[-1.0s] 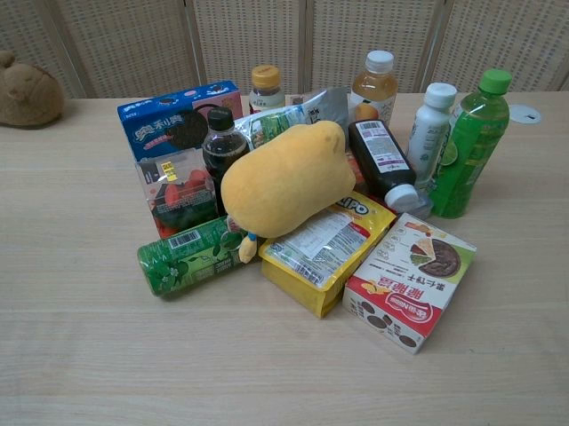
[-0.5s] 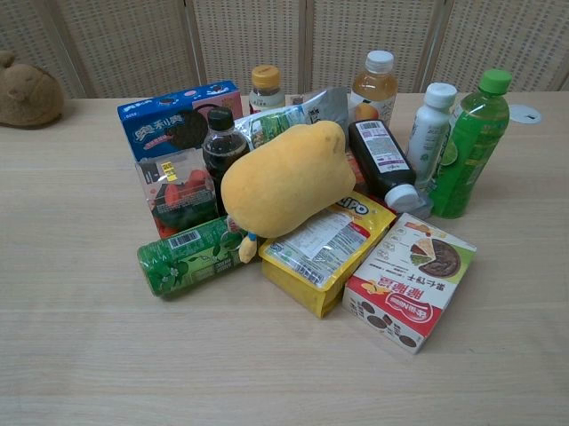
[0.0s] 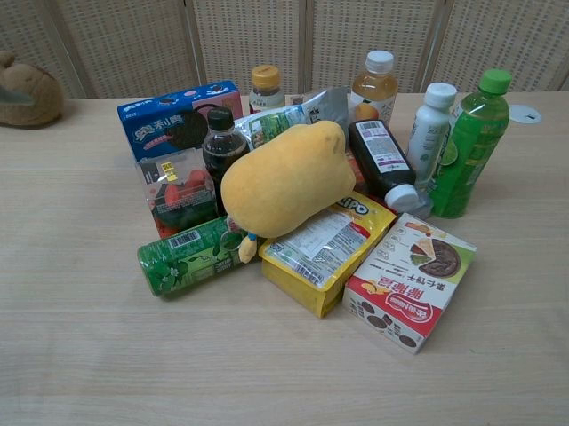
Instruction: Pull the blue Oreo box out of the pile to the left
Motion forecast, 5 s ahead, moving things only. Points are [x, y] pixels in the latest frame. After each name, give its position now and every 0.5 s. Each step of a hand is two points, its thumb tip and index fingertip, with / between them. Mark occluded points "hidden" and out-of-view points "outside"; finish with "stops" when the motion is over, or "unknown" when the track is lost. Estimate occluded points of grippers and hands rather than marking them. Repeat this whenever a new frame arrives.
blue Oreo box: [182, 123] [182, 123] [182, 123] [182, 123] [182, 123] [182, 123] [182, 123] [166, 126] [142, 132] [138, 133] [122, 139]
five-fingered robot hand: [31, 100]/[2, 27] [89, 85]/[78, 2] [125, 119]/[124, 43] [138, 136]/[137, 67] [137, 137]/[137, 70] [138, 139]/[149, 75] [124, 155]/[151, 94] [91, 160]/[130, 99] [53, 154]/[99, 90] [82, 165]/[130, 104] [47, 180]/[104, 119]

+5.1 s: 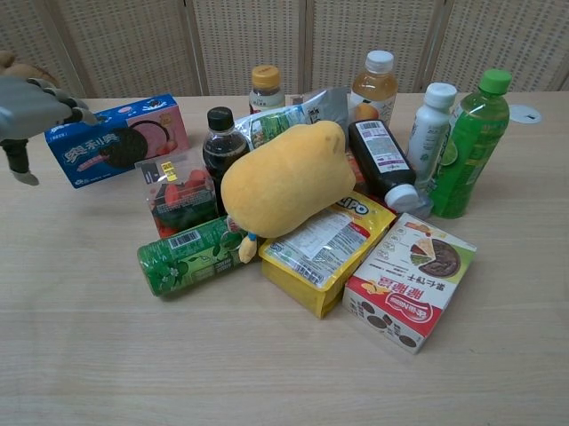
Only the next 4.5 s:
blue Oreo box: [118, 140] [118, 140] [116, 143] [94, 154] [76, 161] [76, 161] [76, 161] [76, 160] [78, 158] [87, 125]
five-fingered robot hand: [36, 183]/[95, 122] [22, 165]/[76, 101] [50, 172]/[102, 110] [24, 194]/[56, 134] [2, 189]/[33, 125] [4, 184]/[41, 107] [4, 188]/[25, 105] [17, 186]/[27, 115] [42, 182]/[45, 132] [58, 149]/[55, 99]

